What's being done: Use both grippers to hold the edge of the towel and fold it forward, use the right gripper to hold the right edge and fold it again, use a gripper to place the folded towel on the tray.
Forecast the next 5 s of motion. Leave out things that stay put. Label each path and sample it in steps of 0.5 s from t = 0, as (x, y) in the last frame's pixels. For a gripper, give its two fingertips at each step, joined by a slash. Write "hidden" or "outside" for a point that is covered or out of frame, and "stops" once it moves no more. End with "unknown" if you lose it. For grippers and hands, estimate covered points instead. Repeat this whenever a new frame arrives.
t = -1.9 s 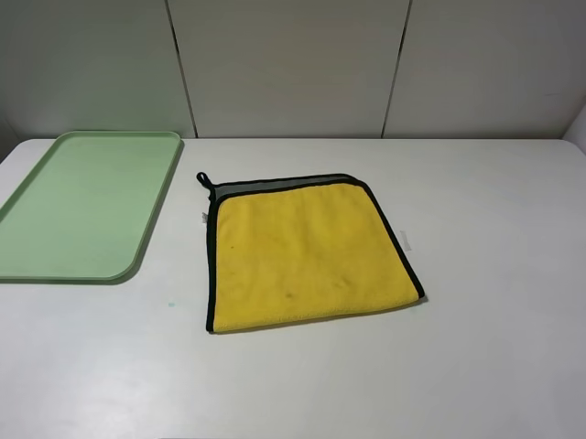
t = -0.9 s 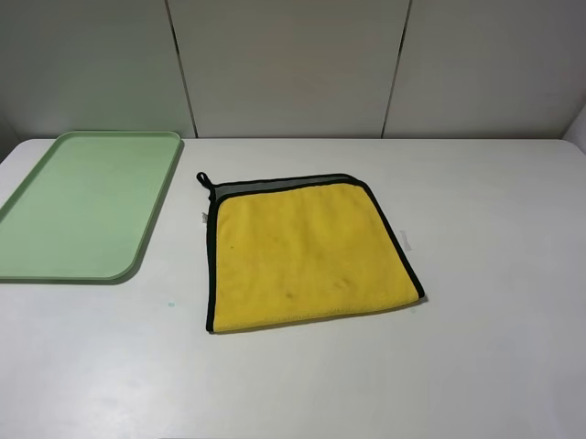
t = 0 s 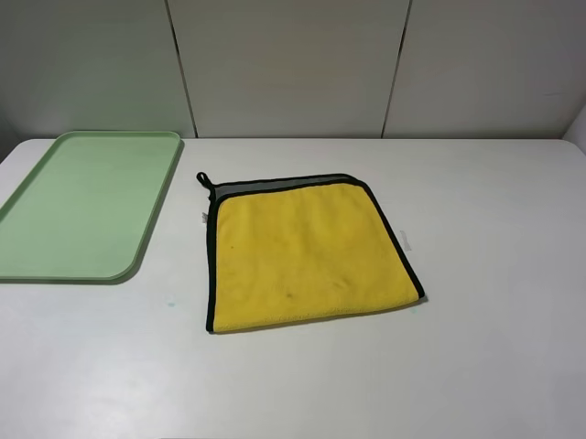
left gripper: outside outside outside (169, 162)/(162, 171) (224, 244)/(218, 250) (229, 286)/(222, 292) (233, 288)/(226, 293) (234, 288)/(227, 294) (234, 288)/(227, 294) (241, 280)/(234, 287) (251, 294)/(243, 300)
right gripper: outside outside outside (495, 140)/(498, 152) (400, 233)/(407, 242) (402, 274)/(412, 280) (406, 296)/(415, 300) (416, 325)/(425, 329) (426, 353)/(434, 357) (422, 350)/(430, 355) (419, 348)/(428, 353)

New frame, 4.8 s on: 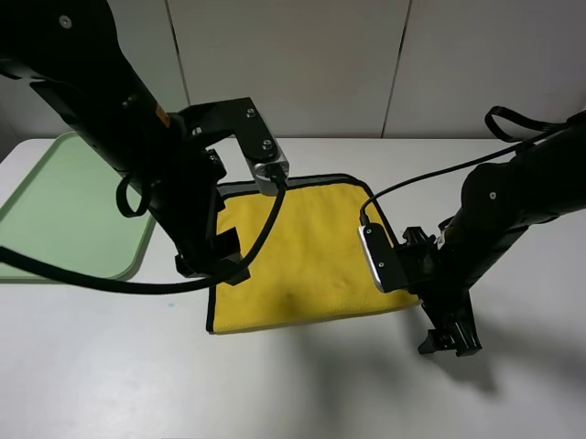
yellow towel with black trim: (307, 251) (307, 251) (307, 251) (307, 251) (307, 251) (309, 261) (309, 266) (309, 267) (316, 262) (325, 263) (330, 270)
left gripper: (245, 276)/(237, 283) (257, 313)/(249, 319) (268, 349)/(261, 356) (267, 367)/(259, 374) (265, 361)/(257, 369) (254, 335)/(251, 349) (253, 333)/(251, 347) (247, 331)/(246, 344) (244, 314)/(239, 323) (243, 298)/(237, 306) (237, 294)/(231, 303)
right gripper: (419, 348)/(428, 352) (419, 348)/(428, 353) (419, 348)/(428, 354) (419, 348)/(428, 354) (419, 348)/(428, 354) (405, 308)/(412, 333) (403, 308)/(407, 317) (407, 306)/(411, 316) (419, 290)/(422, 301) (437, 276)/(437, 288) (453, 274)/(453, 286)

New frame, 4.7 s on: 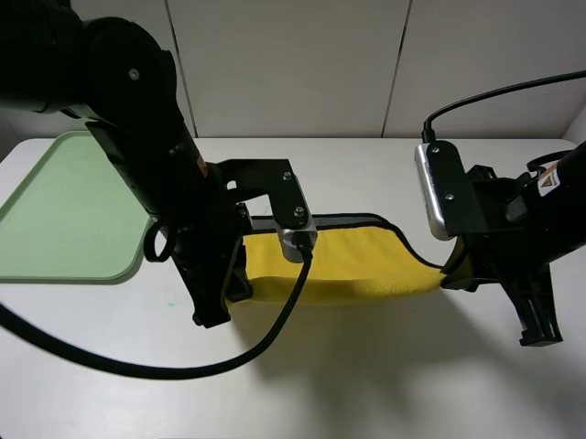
yellow towel with black trim: (329, 265) (330, 273) (333, 280) (336, 283) (336, 281) (333, 277) stops
left gripper: (241, 293)/(234, 301) (235, 295)/(229, 304) (238, 285)/(232, 294) (247, 274)/(241, 281) (249, 269)/(244, 275) (247, 264)/(242, 270) (246, 260)/(241, 267) (253, 255)/(241, 265) (258, 252)/(242, 264) (254, 247)/(244, 255) (230, 203)/(222, 214)
right gripper: (443, 273)/(443, 285) (458, 275)/(458, 286) (464, 274)/(465, 285) (456, 258)/(457, 268) (443, 242)/(444, 251) (432, 238)/(434, 246) (424, 236)/(426, 243) (411, 239)/(415, 246) (398, 243)/(405, 250) (390, 243)/(398, 252) (384, 227)/(396, 236)

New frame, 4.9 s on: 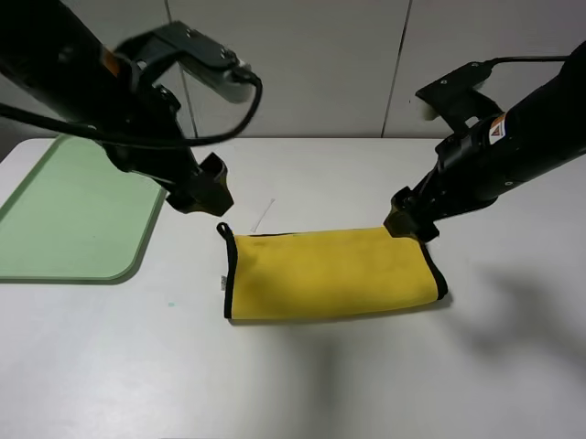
right gripper: (385, 224)/(393, 235) (381, 243)/(414, 241) (378, 261)/(434, 247) (376, 272)/(445, 251) (374, 272)/(443, 252) (371, 270)/(440, 254) (366, 256)/(436, 245) (361, 234)/(433, 230) (373, 238)/(442, 236) (388, 248)/(455, 249) (403, 258)/(468, 262)

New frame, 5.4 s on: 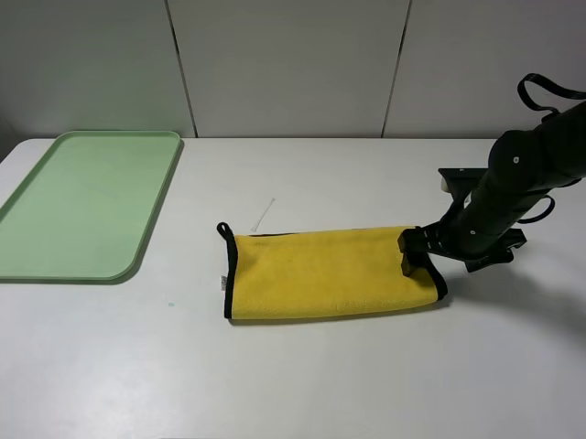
yellow towel with black trim: (331, 273) (333, 273) (348, 273) (364, 271) (407, 249) (452, 233) (447, 239) (443, 244) (437, 250) (430, 254) (423, 258)
right gripper: (407, 274)/(469, 270) (410, 274)/(462, 270) (427, 269)/(434, 269) (443, 255)/(450, 253) (473, 204)/(481, 202) (505, 182)/(513, 180) (487, 193)/(494, 191) (469, 205)/(475, 203) (449, 215)/(459, 213) (423, 218)/(454, 220) (404, 219)/(454, 224)

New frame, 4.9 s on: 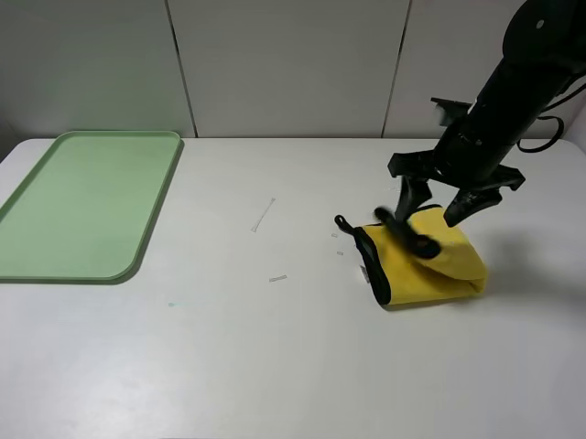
right gripper: (401, 219)/(450, 225) (418, 216)/(479, 218) (435, 212)/(508, 211) outside outside outside outside outside outside outside outside

